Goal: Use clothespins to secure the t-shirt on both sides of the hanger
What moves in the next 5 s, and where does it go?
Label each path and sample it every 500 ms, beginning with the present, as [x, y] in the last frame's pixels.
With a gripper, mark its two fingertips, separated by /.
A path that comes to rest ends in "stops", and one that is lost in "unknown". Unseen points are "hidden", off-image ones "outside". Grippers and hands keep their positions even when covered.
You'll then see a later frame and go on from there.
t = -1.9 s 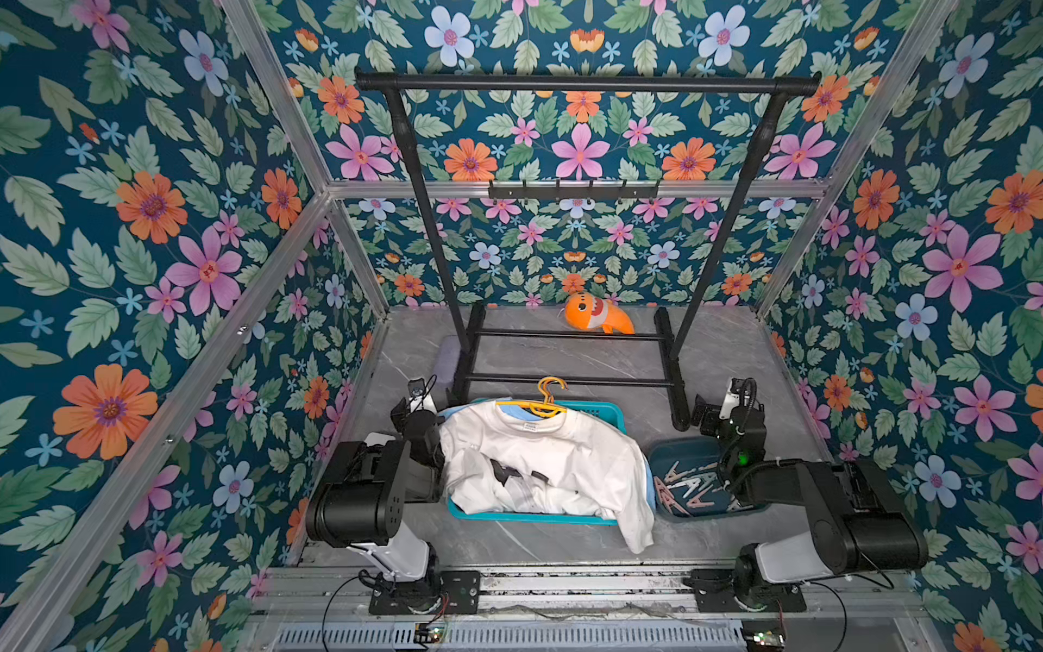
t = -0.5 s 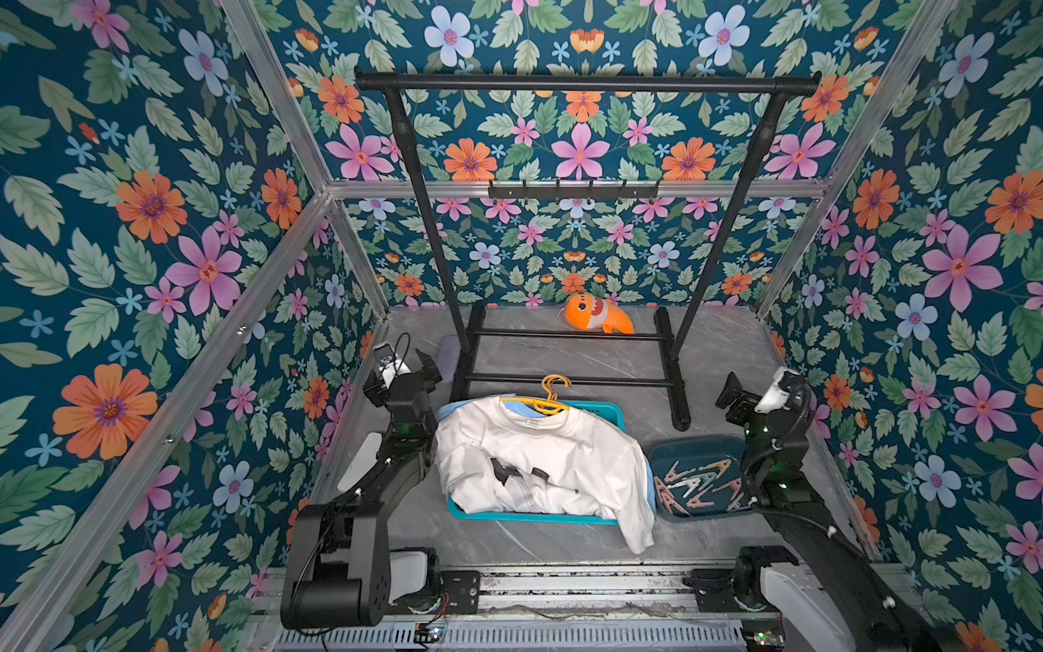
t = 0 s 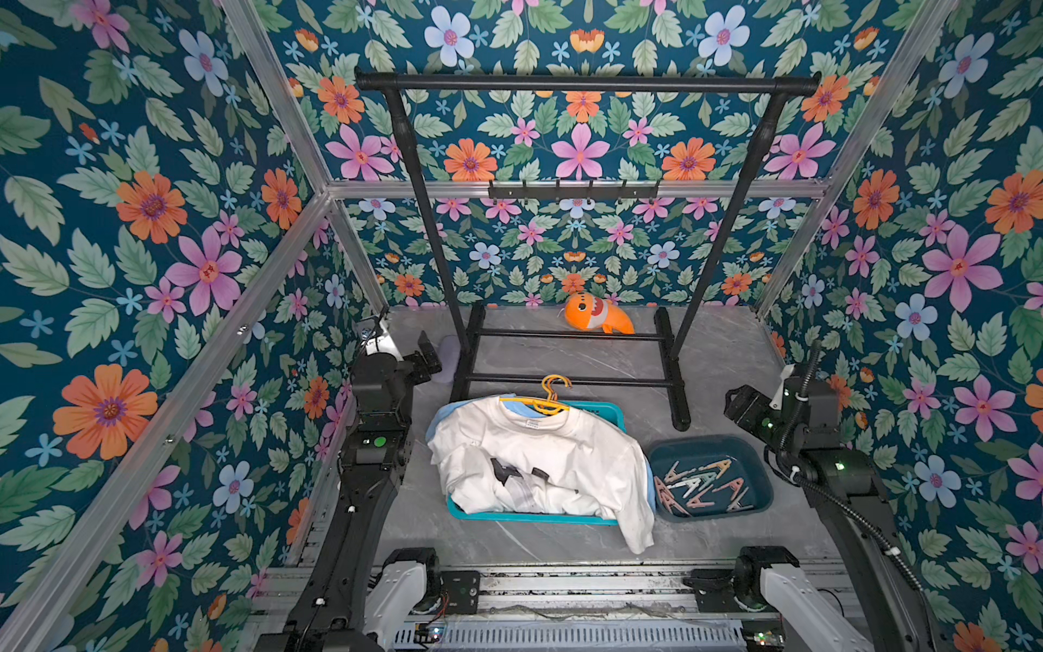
beige clothespin: [717, 473] [717, 473] [717, 473] [717, 473] [717, 473] [709, 466] [670, 431] [630, 396] [598, 382] stops
left gripper: [391, 334]/[424, 333] [499, 373]/[491, 396] [508, 383]/[497, 406] [509, 383]/[498, 406] [510, 383]/[498, 406] [515, 383]/[506, 406] [542, 382]/[540, 407] [568, 380]/[574, 407] [588, 381]/[593, 405] [590, 385]/[592, 402] [592, 390]/[592, 400]
right gripper: [728, 393]/[741, 404] [714, 456]/[725, 473] [715, 468]/[732, 484] [714, 468]/[728, 482] [712, 468]/[725, 479] [703, 461]/[714, 471] [666, 429]/[672, 438] [629, 397]/[631, 406] [598, 382]/[598, 391] [594, 386]/[594, 394] [593, 388]/[593, 399]

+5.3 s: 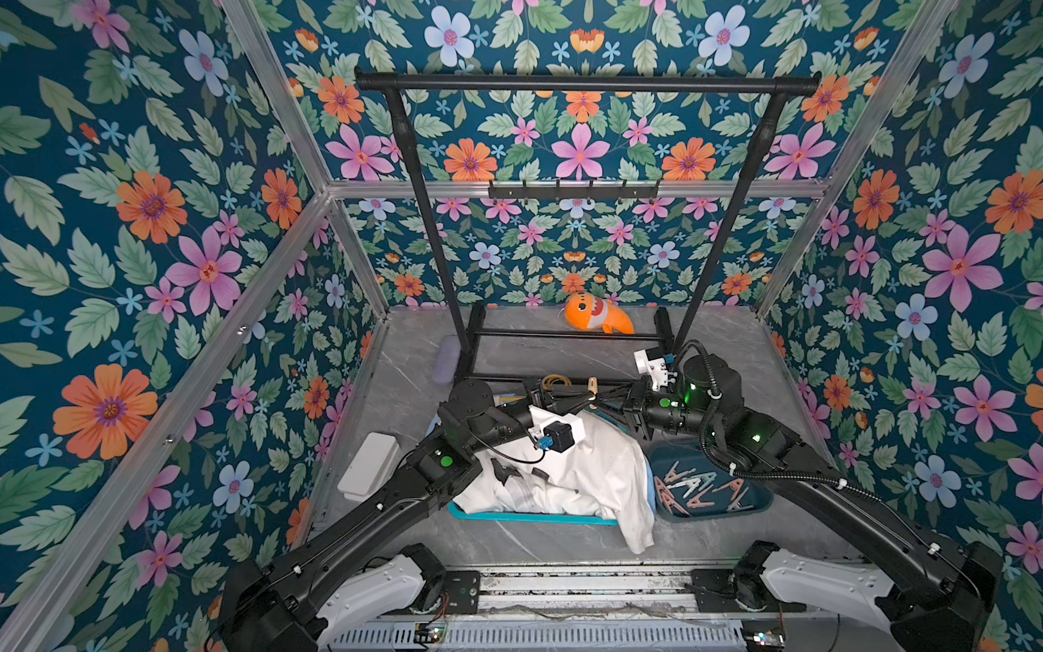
beige clothespin: [593, 388] [597, 386] [609, 390] [618, 405] [619, 415] stops
left gripper: [593, 393]/[593, 398] [597, 387]/[597, 392] [609, 385]/[609, 392] [618, 394]/[617, 402] [620, 401]/[618, 407] [622, 404]/[621, 410] [624, 404]/[622, 411] [626, 404]/[624, 411] [620, 383]/[619, 413] [614, 361]/[614, 415] [596, 362]/[592, 411]
right gripper: [592, 388]/[593, 403] [642, 388]/[631, 406] [671, 393]/[657, 428] [650, 396]/[639, 444] [627, 396]/[620, 439] [619, 399]/[615, 433] [619, 402]/[614, 433] [621, 404]/[614, 434] [621, 407]/[616, 430] [621, 410]/[617, 426] [625, 404]/[621, 417]

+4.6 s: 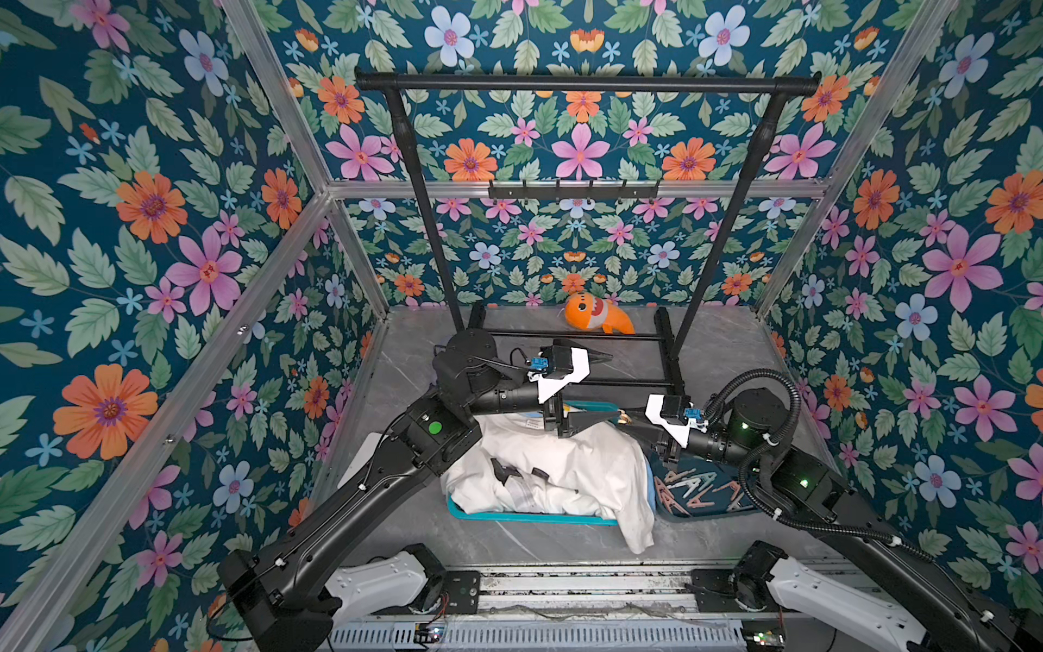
beige clothespin: [624, 419] [627, 411] [630, 404] [632, 398] [634, 398] [633, 394] [631, 387] [630, 381] [623, 377] [620, 379] [619, 386]
yellow hanger: [538, 407] [538, 407] [538, 407] [538, 407] [538, 407] [541, 402] [547, 392] [553, 382] [557, 374] stops
left gripper: [613, 357]/[613, 416] [591, 363]/[587, 410] [570, 369]/[560, 404] [553, 374]/[540, 399] [555, 379]/[544, 397] [552, 381]/[545, 394] [546, 381]/[543, 392] [540, 380]/[542, 389] [534, 374]/[538, 382] stops
right gripper: [621, 411]/[618, 425] [626, 402]/[622, 414] [631, 393]/[627, 403] [636, 386]/[631, 394] [637, 386]/[631, 394] [636, 383]/[630, 391] [634, 377]/[628, 385] [632, 371]/[626, 379] [625, 367]/[620, 375] [622, 369]/[617, 378] [621, 376]/[616, 385]

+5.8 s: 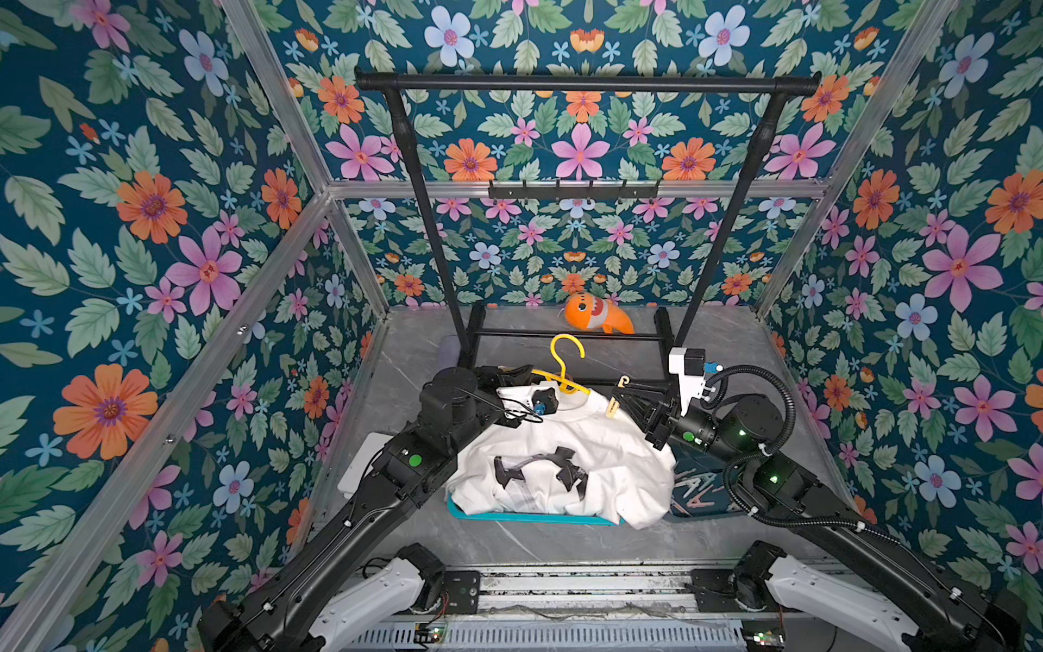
beige clothespin: [616, 396] [621, 394] [623, 380] [612, 375] [610, 382] [608, 389] stops
right gripper: [619, 386]/[614, 396] [625, 385]/[616, 400] [644, 376]/[627, 410] [682, 386]/[691, 423] [679, 415]/[690, 444] [676, 444]/[689, 466] [673, 468]/[688, 483] stops

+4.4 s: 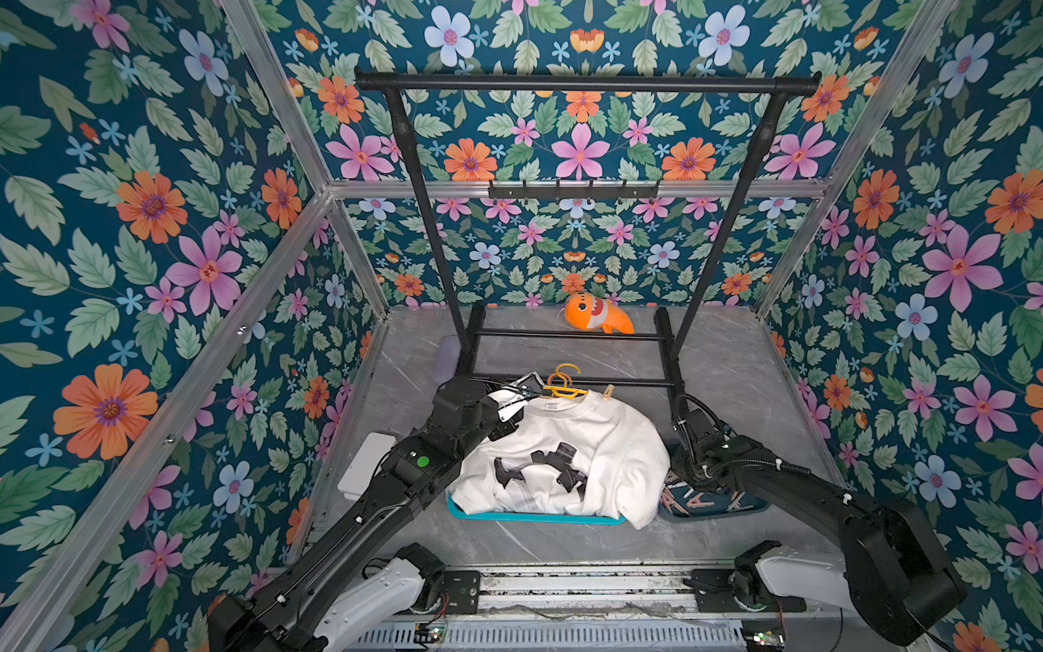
pink clothespin: [673, 476] [673, 476] [673, 476] [673, 476] [670, 467] [656, 424] [641, 380] [618, 356] [594, 362] [589, 366] [584, 370]
left gripper: [543, 386]/[546, 393] [543, 386]/[546, 393] [543, 386]/[546, 393] [543, 386]/[546, 393] [545, 385]/[549, 394] [558, 379]/[565, 402] [571, 372]/[582, 409] [581, 369]/[594, 411] [585, 371]/[598, 405] [586, 373]/[597, 400] [586, 376]/[597, 395]
right gripper: [673, 469]/[688, 484] [673, 469]/[686, 483] [673, 470]/[685, 482] [671, 471]/[681, 481] [669, 463]/[675, 469] [657, 414]/[659, 421] [646, 365]/[643, 372] [625, 338]/[620, 345] [602, 343]/[596, 351] [596, 348]/[589, 356] [589, 353]/[583, 361]

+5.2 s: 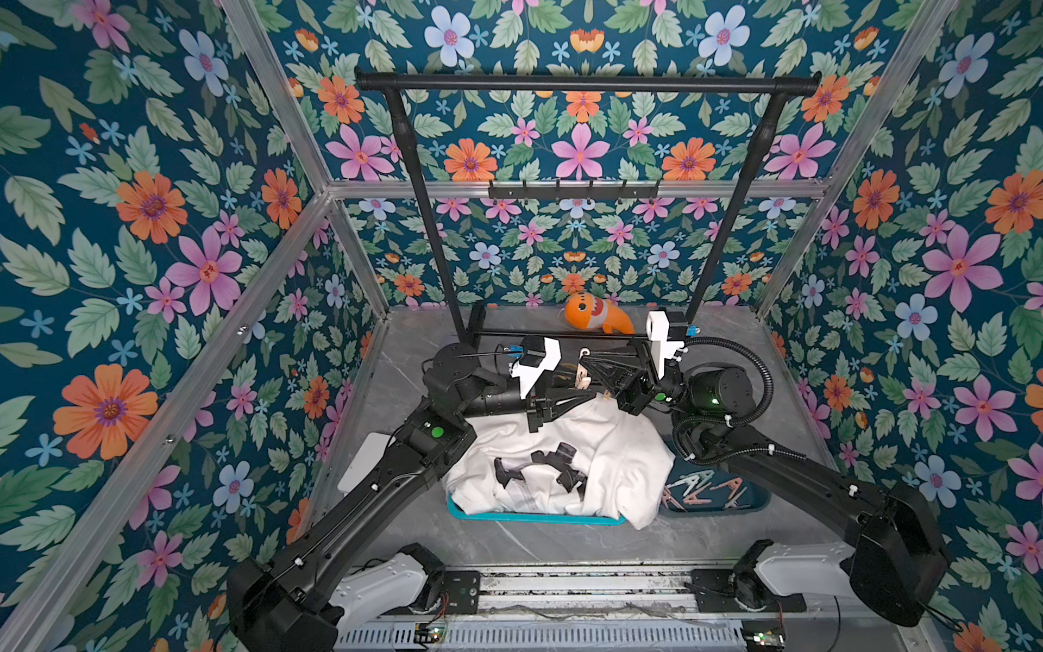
left gripper: [587, 377]/[596, 393] [587, 383]/[596, 398] [588, 389]/[595, 402] [587, 395]/[594, 407] [587, 396]/[593, 409] [587, 394]/[592, 407] [587, 393]/[592, 406] [586, 389]/[593, 411] [577, 379]/[590, 418] [545, 365]/[563, 403] [526, 357]/[548, 394]
right gripper: [587, 355]/[580, 363] [596, 356]/[591, 388] [604, 357]/[602, 412] [596, 364]/[598, 423] [589, 371]/[589, 420] [590, 377]/[582, 412] [589, 383]/[582, 406] [588, 386]/[582, 402] [590, 385]/[583, 399] [597, 378]/[589, 390] [601, 373]/[593, 385]

